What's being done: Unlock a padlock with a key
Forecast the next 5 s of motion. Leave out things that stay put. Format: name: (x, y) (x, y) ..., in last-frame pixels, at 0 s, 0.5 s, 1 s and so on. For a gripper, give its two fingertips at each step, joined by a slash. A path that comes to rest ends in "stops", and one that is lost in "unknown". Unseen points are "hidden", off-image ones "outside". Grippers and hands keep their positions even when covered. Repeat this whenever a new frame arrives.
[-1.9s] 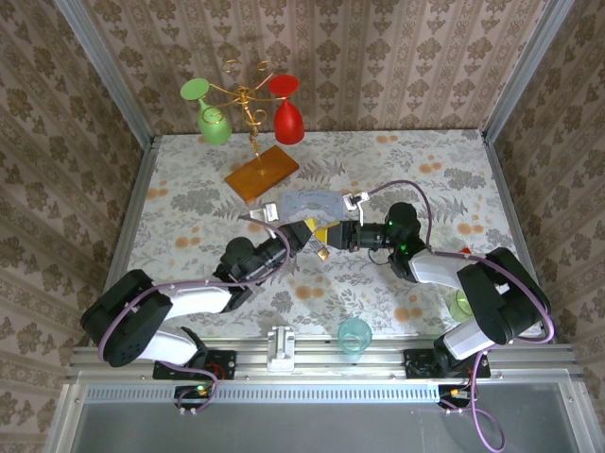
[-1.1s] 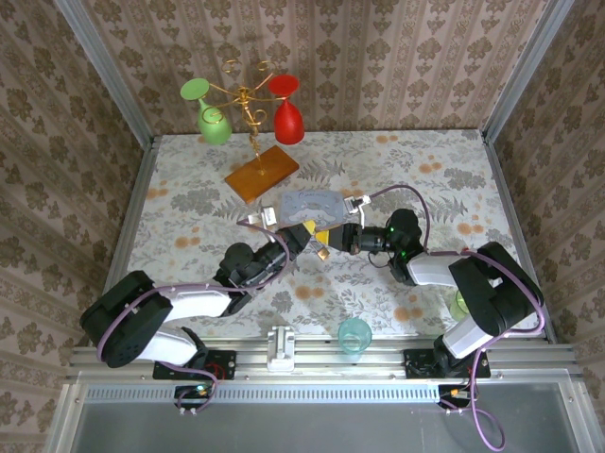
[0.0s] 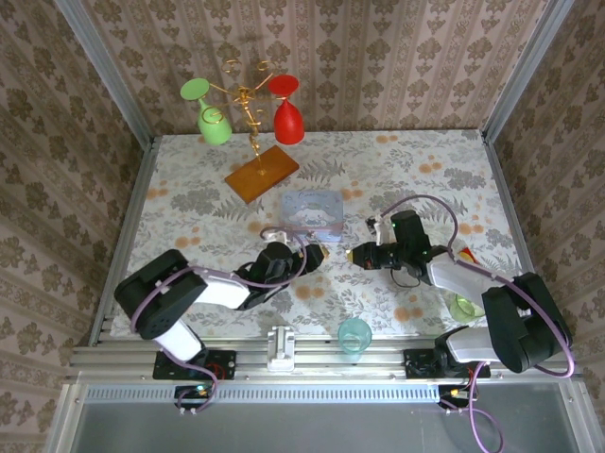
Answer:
robot's left gripper: (303, 254)/(321, 247) (313, 245)/(329, 237) (321, 241)/(329, 237) (324, 240)/(325, 240) stops
robot's right gripper: (351, 254)/(351, 254) (357, 256)/(358, 256) (359, 258)/(360, 258) (352, 268)/(352, 268) (340, 260)/(340, 260) (337, 262)/(337, 262) (338, 258)/(338, 258) stops

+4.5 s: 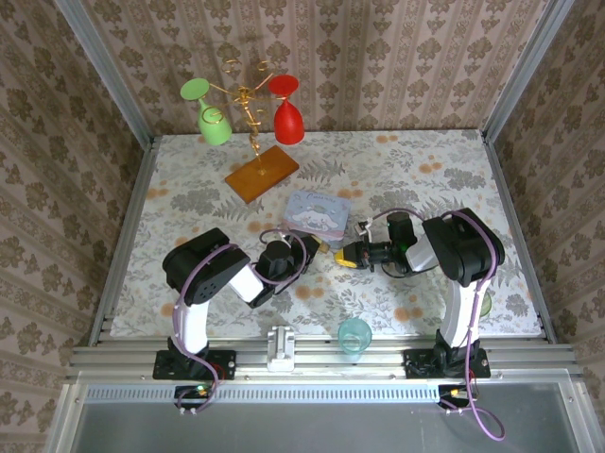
brass padlock: (320, 245) (322, 245) (324, 245) (324, 245) (324, 245) (325, 245) (326, 249) (327, 252) stops
small key: (331, 253) (332, 253) (334, 252) (335, 252) (335, 252) (335, 252) (334, 258) (334, 263) stops
robot's left gripper: (321, 239)/(321, 239) (322, 239)/(322, 238) (323, 239)/(323, 239) (325, 241)/(325, 240) (325, 241)/(325, 240) (324, 240)/(324, 239) (325, 244)/(327, 240) (326, 244)/(330, 237) (332, 250)/(336, 246) stops

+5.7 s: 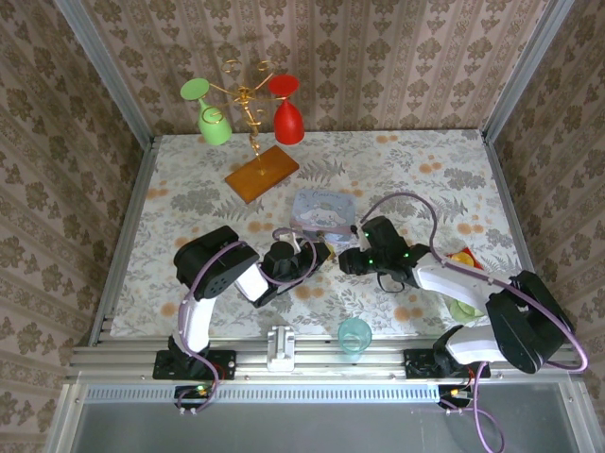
robot's left gripper: (332, 248)/(333, 246) (332, 247)/(333, 246) (332, 247)/(333, 246) (332, 247)/(333, 246) (332, 249)/(333, 247) (333, 249)/(334, 247) (319, 252)/(322, 247) (316, 252)/(318, 250) (314, 243)/(318, 242) (318, 249)/(321, 250) (311, 248)/(313, 248)
robot's right gripper: (343, 259)/(354, 257) (334, 263)/(342, 260) (334, 263)/(344, 258) (333, 260)/(337, 257) (336, 260)/(337, 260) (338, 259)/(338, 259) (338, 259)/(339, 259) (339, 257)/(340, 257) (339, 266)/(340, 267) (341, 264)/(348, 265) (336, 256)/(349, 256)

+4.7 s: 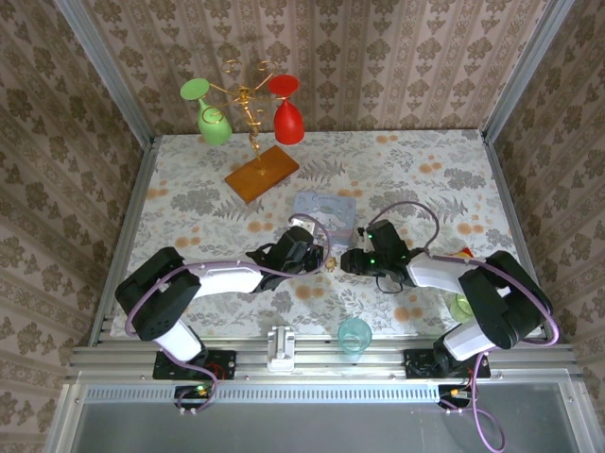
brass padlock: (329, 259) (326, 256) (324, 253) (323, 252) (323, 252) (325, 253) (326, 251) (326, 249) (327, 247) stops
robot's left gripper: (319, 248)/(321, 248) (308, 240)/(310, 240) (301, 246)/(303, 247) (294, 237)/(296, 237) (292, 237)/(294, 238) (301, 207)/(304, 208) (306, 208)/(310, 209) (308, 209)/(311, 211) (310, 210)/(313, 211) (314, 214)/(315, 214) (319, 237)/(320, 238)
robot's right gripper: (343, 261)/(354, 262) (334, 255)/(347, 255) (329, 257)/(343, 256) (326, 258)/(340, 257) (328, 257)/(335, 256) (329, 256)/(335, 256) (331, 254)/(339, 255) (325, 254)/(339, 254) (329, 252)/(334, 252) (331, 249)/(335, 249) (331, 245)/(334, 247)

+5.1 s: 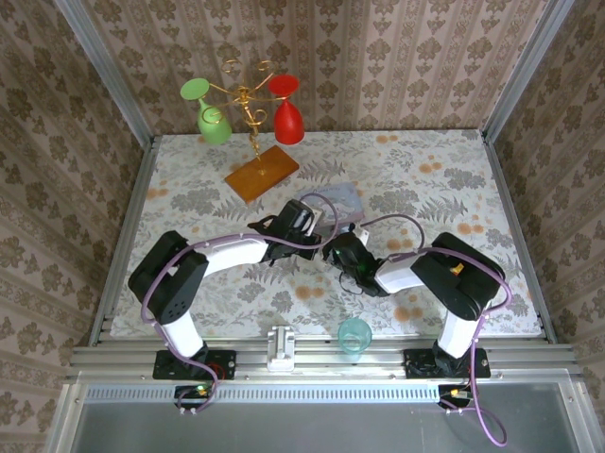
brass padlock: (330, 243) (330, 239) hidden hidden hidden (371, 243) (373, 251) (381, 257) stops
small key: hidden hidden hidden hidden hidden (367, 253) (370, 263) (377, 269) (382, 272) stops
lavender cartoon tin box: (331, 210) (328, 208) (329, 208) (330, 208) (328, 208) (320, 211) stops
robot's left gripper: (316, 241)/(318, 241) (331, 179)/(338, 181) (337, 198)/(344, 202) (333, 204)/(337, 207) (331, 206)/(334, 208) (323, 208)/(326, 210) (318, 208)/(323, 211) (312, 210)/(318, 212) (311, 209)/(316, 212) (297, 202)/(309, 208) (190, 220)/(226, 220)
robot's right gripper: (329, 244)/(332, 245) (328, 240)/(330, 242) (327, 239)/(329, 241) (327, 229)/(330, 231) (348, 214)/(351, 216) (363, 219)/(367, 220) (368, 258)/(371, 259) (373, 260)/(381, 263) (378, 252)/(387, 253) (378, 236)/(399, 235) (408, 209)/(443, 209)

